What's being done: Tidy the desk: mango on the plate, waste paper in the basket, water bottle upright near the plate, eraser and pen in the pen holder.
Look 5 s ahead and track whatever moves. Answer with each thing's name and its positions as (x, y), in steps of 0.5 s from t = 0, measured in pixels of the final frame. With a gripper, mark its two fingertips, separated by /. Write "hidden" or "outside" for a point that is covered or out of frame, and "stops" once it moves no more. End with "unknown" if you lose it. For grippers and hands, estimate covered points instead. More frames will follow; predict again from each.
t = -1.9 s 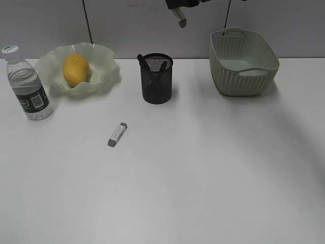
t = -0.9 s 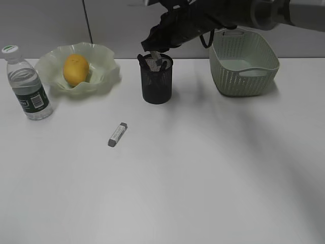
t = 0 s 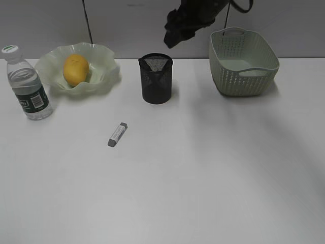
robot's left gripper: outside outside outside outside outside outside outside (29, 96)/(52, 101) (87, 109)/(108, 115) (107, 117)/(125, 121) (110, 128)/(126, 132)
robot's right gripper: (169, 44)/(182, 36) (210, 13)/(229, 6) (286, 72)/(311, 66) outside outside outside stops

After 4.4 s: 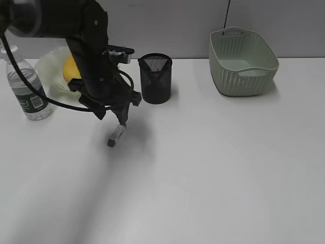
grey and white eraser: (117, 135) (117, 135) (117, 135) (113, 134) (125, 92) (137, 48) (148, 32) (154, 46) hidden hidden hidden
robot's left gripper: (105, 116)/(124, 121) (109, 128)/(126, 132) (112, 129)/(127, 133) (114, 131)/(121, 133) (109, 105)/(116, 108) (128, 34)/(135, 35) (150, 22)/(157, 22) (152, 45)/(163, 45) (144, 35)/(162, 35) (103, 41)/(125, 44) (49, 70)/(71, 74)

